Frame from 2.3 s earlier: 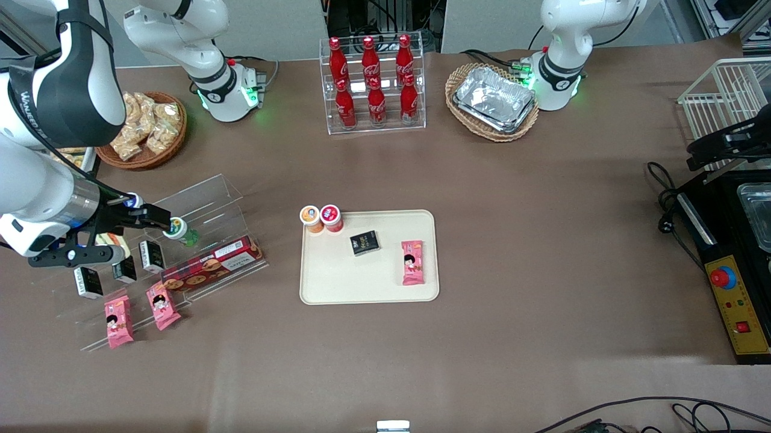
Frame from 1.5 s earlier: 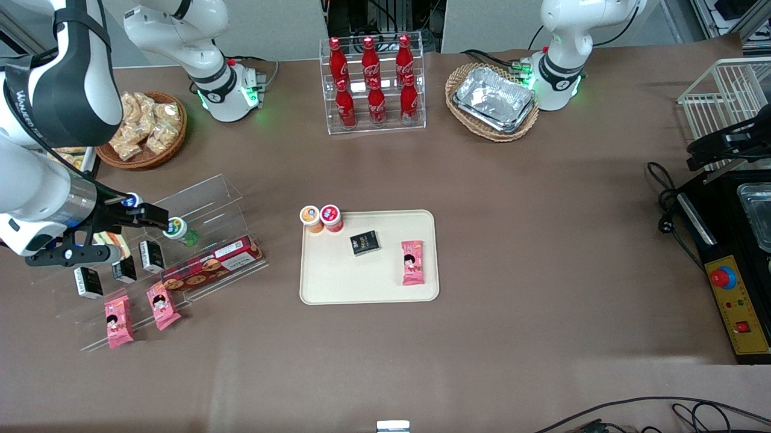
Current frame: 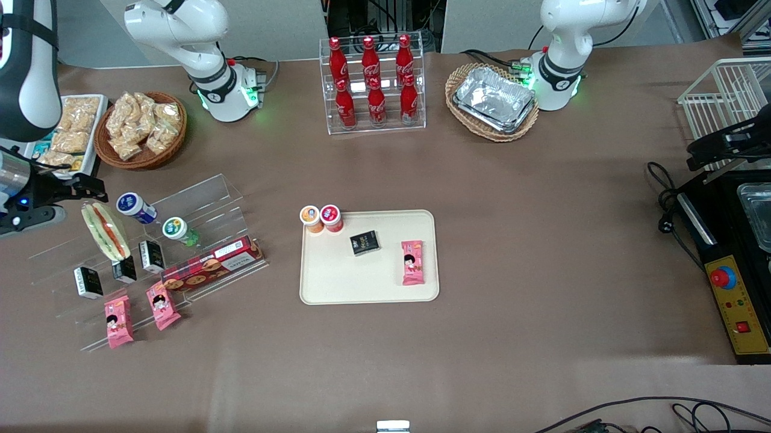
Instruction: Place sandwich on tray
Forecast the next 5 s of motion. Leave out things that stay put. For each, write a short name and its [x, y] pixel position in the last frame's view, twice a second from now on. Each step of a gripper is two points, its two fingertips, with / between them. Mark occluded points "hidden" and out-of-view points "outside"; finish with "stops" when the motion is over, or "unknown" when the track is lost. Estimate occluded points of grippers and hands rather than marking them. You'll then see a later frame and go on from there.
wrapped triangular sandwich: [106, 233] [106, 233] [106, 233] [106, 233] [106, 233] [107, 235] [106, 238] [103, 242] [91, 244] [130, 250] [177, 250]
gripper: [66, 212]/[106, 200] [63, 212]/[100, 198] [71, 217]/[107, 202] [73, 222]/[109, 207] [73, 224]/[109, 209] [80, 229]/[112, 216] [90, 229]/[111, 220] [87, 233]/[106, 224] [72, 236]/[92, 225] [106, 247]/[125, 230] [189, 253]/[202, 234]

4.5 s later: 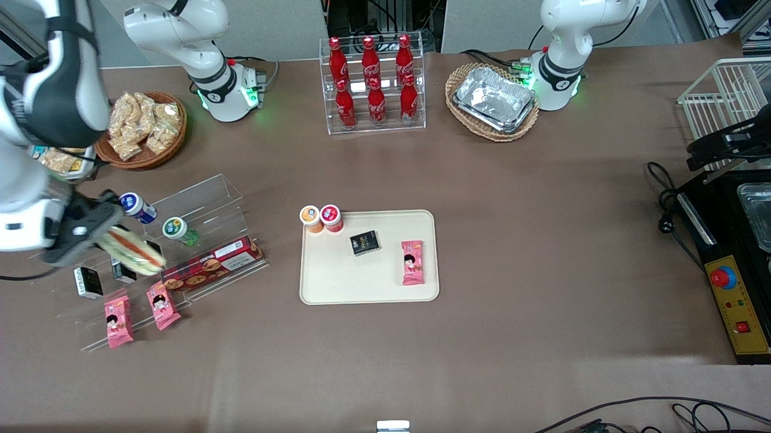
wrapped triangular sandwich: [130, 250] [178, 250] [225, 249] [255, 250] [291, 259] [321, 268] [332, 279] [339, 280] stops
gripper: [107, 247]/[126, 231] [190, 253]/[202, 234] [202, 255]/[210, 234] [225, 256]/[231, 235] [266, 267]/[269, 248] [303, 275]/[306, 256] [313, 288]/[315, 270] [324, 285]/[326, 268] [332, 285]/[334, 268] [334, 294]/[338, 263] [314, 285]/[326, 250]

